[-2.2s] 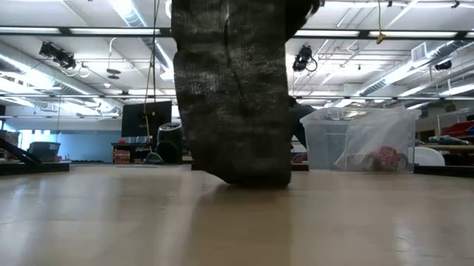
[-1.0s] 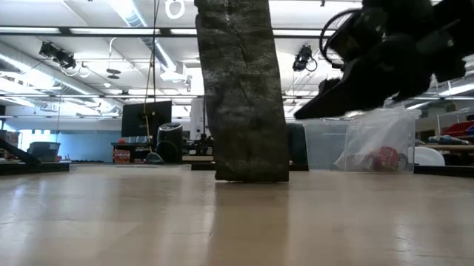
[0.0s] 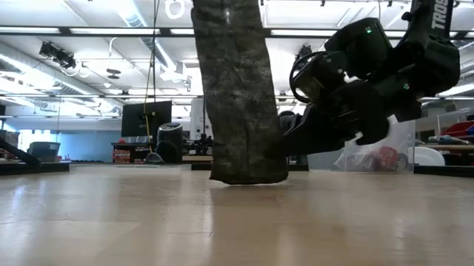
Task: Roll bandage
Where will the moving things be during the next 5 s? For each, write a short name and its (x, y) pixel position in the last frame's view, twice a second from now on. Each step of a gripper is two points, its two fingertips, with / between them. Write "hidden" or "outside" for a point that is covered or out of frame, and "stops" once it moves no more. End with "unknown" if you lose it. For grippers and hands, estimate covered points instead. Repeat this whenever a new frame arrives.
black bandage: (236, 77) (250, 87) (209, 41) (175, 7) (173, 18) (184, 18) (191, 13) (197, 5) (216, 2) (229, 4) (219, 10)
robot's left gripper: outside outside outside (141, 22)/(141, 22) (142, 49)/(142, 48) (152, 52)/(151, 52) outside outside outside outside outside
robot's right gripper: (268, 154)/(266, 155) (306, 160)/(306, 160) (340, 57)/(339, 57) outside outside outside outside outside outside outside/(229, 13) outside/(228, 11)

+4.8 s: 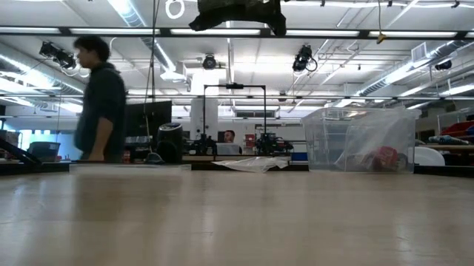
black bandage: (234, 6) (216, 20) (264, 39) (269, 32) (265, 27) (264, 35) (267, 16) (241, 11) (228, 8) hidden hidden
robot's left gripper: outside outside outside outside outside outside outside outside (206, 19)/(206, 18) outside outside
robot's right gripper: outside/(231, 18) outside/(229, 10) outside outside/(308, 15) outside/(301, 19) (290, 19)/(277, 54) (291, 40)/(291, 41) outside outside outside outside

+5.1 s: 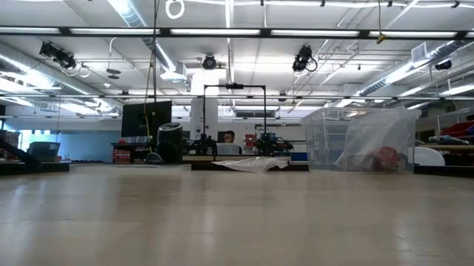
black bandage: hidden hidden hidden (244, 1) (238, 1) hidden hidden hidden hidden hidden (259, 1)

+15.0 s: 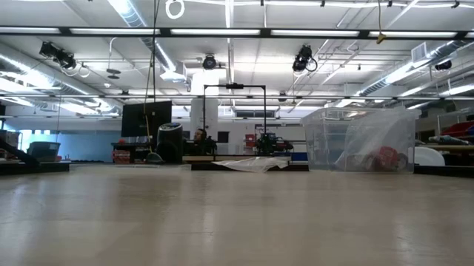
black bandage: hidden hidden hidden hidden (267, 16) (190, 74) (149, 131) (157, 135) (158, 136) (164, 140) (166, 142)
robot's left gripper: outside outside outside outside outside (177, 48)/(175, 47) (142, 114)/(140, 114) (167, 100)/(160, 98) (166, 100)/(155, 95) (169, 101)/(162, 100) (167, 100)/(166, 100)

